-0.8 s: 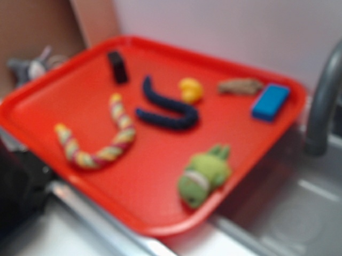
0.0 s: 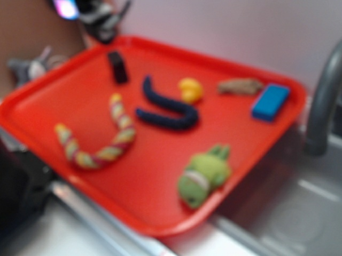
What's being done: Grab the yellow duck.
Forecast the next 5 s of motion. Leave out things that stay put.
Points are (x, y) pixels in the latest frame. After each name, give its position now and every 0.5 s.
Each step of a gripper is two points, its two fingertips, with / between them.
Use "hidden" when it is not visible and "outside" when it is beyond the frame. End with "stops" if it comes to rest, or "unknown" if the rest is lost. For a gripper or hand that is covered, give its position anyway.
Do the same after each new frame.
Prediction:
yellow rubber duck: (191, 91) (197, 88) (202, 86) (205, 84) (205, 84) (205, 84) (205, 84) hidden hidden (208, 82) (208, 82)
dark blue rope: (168, 109) (168, 109) (165, 110) (159, 113) stops
black robot gripper: (67, 19)/(106, 42) (137, 49)/(174, 67) (173, 72)/(206, 91) (162, 80)/(189, 107) (170, 64)/(200, 92) (193, 60)/(223, 87) (185, 73)/(212, 99) (183, 81)/(211, 107) (180, 88)/(204, 110) (187, 75)/(207, 92) (187, 67)/(213, 88)

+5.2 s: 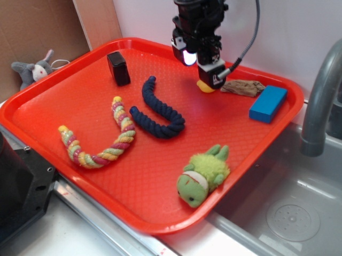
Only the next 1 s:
yellow rubber duck: (208, 82) (208, 81) (180, 58)
black robot gripper: (186, 65)/(215, 89) (192, 78)/(219, 99) (166, 58)/(191, 76)

